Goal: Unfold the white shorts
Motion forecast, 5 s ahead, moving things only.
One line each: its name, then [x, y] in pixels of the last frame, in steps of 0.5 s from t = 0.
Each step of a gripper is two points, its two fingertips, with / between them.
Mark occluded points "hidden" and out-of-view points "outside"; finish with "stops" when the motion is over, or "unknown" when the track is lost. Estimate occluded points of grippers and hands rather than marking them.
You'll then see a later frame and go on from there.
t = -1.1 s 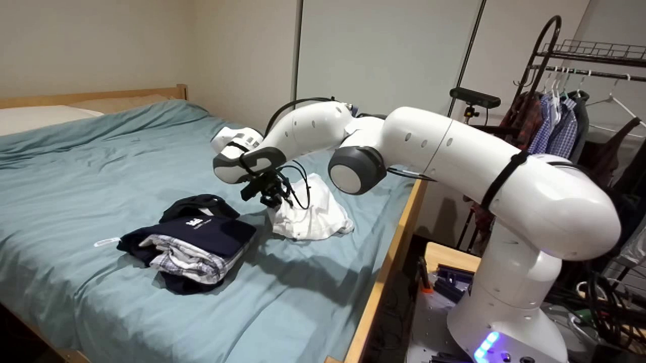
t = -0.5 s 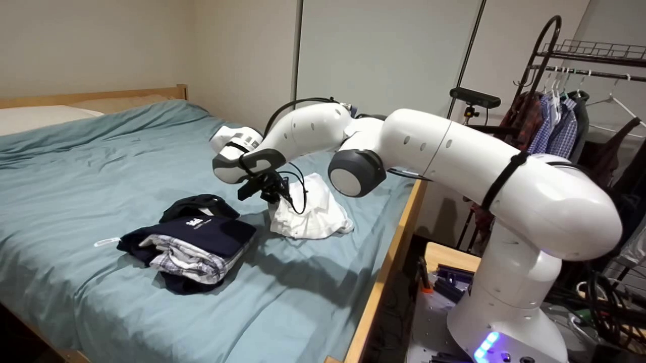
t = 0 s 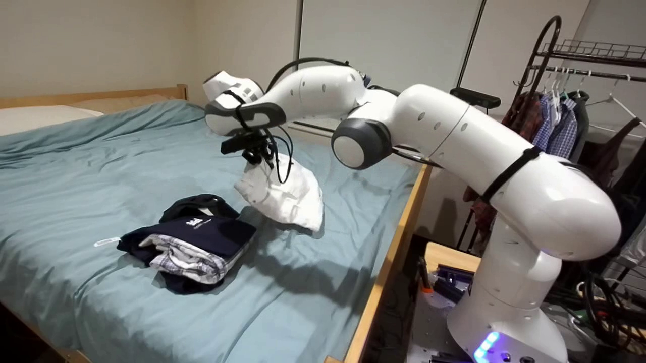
white shorts: [284, 192] [240, 144] [226, 99] [221, 125] [225, 133] [235, 133] [250, 155] [261, 170] [267, 176] [274, 182] [275, 193]
gripper: [272, 166]/[270, 166] [248, 113]/[245, 113] [231, 68]/[228, 67] [224, 108]/[221, 107] [223, 106]/[220, 105] [243, 102]/[241, 101] [265, 138]/[262, 136] [263, 134]/[261, 133] [257, 94]/[255, 92] [269, 147]/[267, 145] [287, 199]/[285, 197]

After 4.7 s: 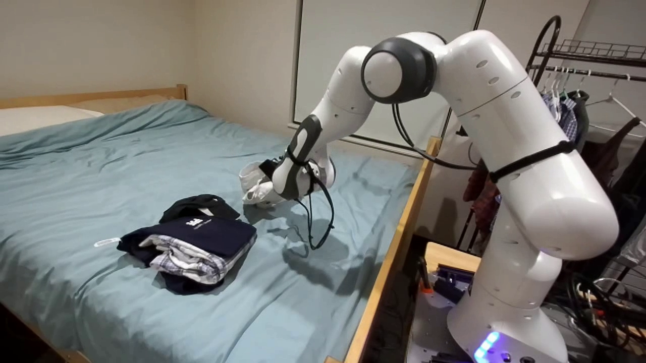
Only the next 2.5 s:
white shorts: [277, 185] [274, 201] [272, 217] [275, 220] [279, 221] [276, 231]
gripper: [277, 183]/[275, 181] [289, 193]/[288, 190] [284, 229]/[282, 226] [302, 266]/[288, 254] [316, 232]/[294, 214] [301, 216]/[277, 199]

